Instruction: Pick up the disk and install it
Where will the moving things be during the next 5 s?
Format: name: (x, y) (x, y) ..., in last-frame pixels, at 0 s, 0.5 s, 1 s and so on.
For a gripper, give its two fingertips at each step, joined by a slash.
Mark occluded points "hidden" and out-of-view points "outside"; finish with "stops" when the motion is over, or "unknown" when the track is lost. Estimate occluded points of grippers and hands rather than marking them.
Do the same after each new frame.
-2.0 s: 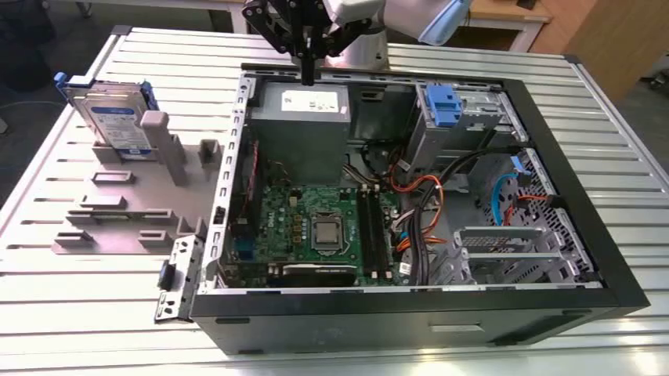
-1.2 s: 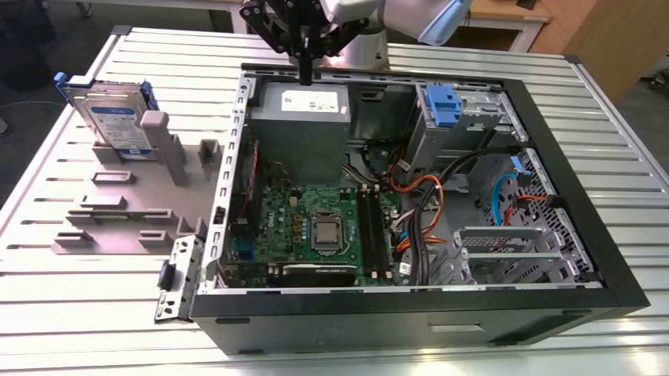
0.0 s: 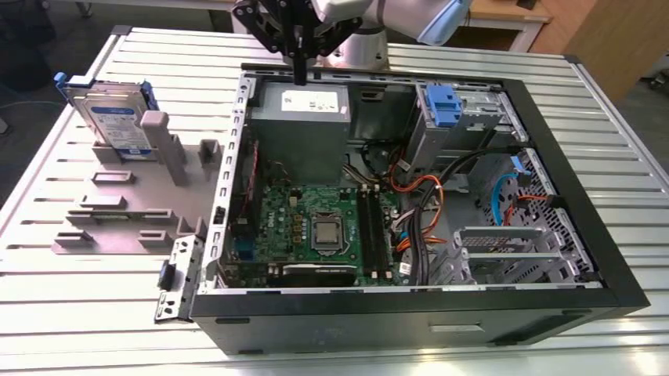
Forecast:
gripper: (303, 81)/(303, 81) (301, 81)/(300, 81) (298, 81)/(297, 81) (296, 81)/(295, 81) (294, 81)/(293, 81) (291, 81)/(291, 81) (289, 81)/(289, 81) stops

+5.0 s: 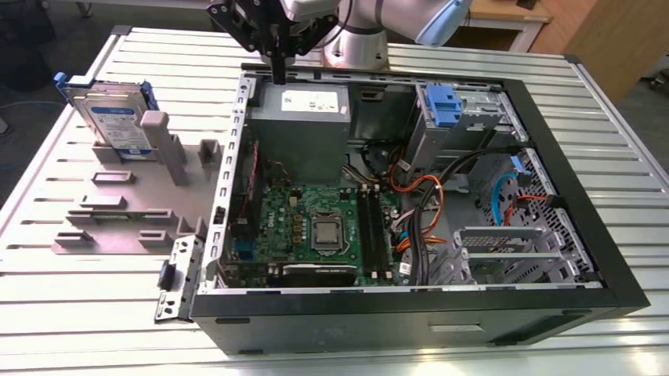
gripper: (284, 81)/(283, 81) (283, 81)/(282, 81) (282, 81)/(281, 81) (281, 81)/(280, 81) (279, 81)/(279, 80) (277, 80)/(277, 80) (275, 80)/(275, 80) (273, 80)/(273, 80) (271, 80)/(271, 80) stops

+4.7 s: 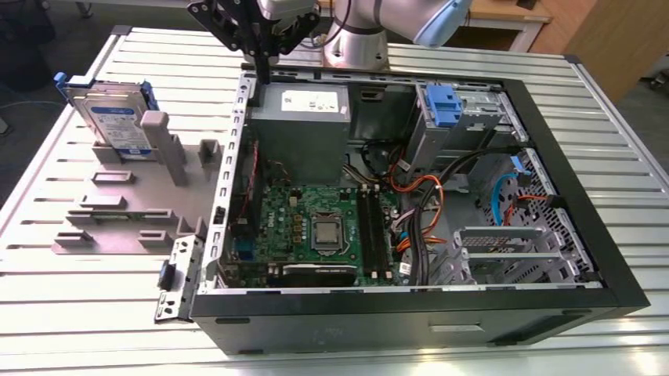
gripper: (269, 80)/(268, 80) (267, 80)/(266, 80) (265, 80)/(264, 80) (263, 80)/(263, 80) (261, 80)/(261, 80) (261, 80)/(260, 80) (260, 80)/(259, 80) (258, 80)/(258, 80) stops

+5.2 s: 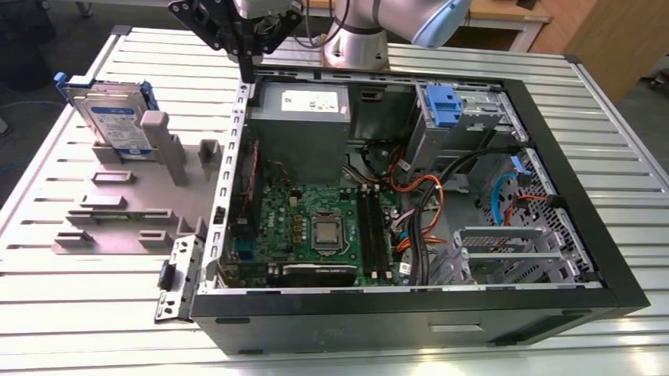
gripper: (254, 80)/(253, 80) (252, 79)/(252, 79) (251, 79)/(251, 79) (250, 79)/(250, 79) (249, 79)/(248, 79) (248, 79)/(247, 79) (246, 79)/(246, 79) (245, 79)/(244, 79) stops

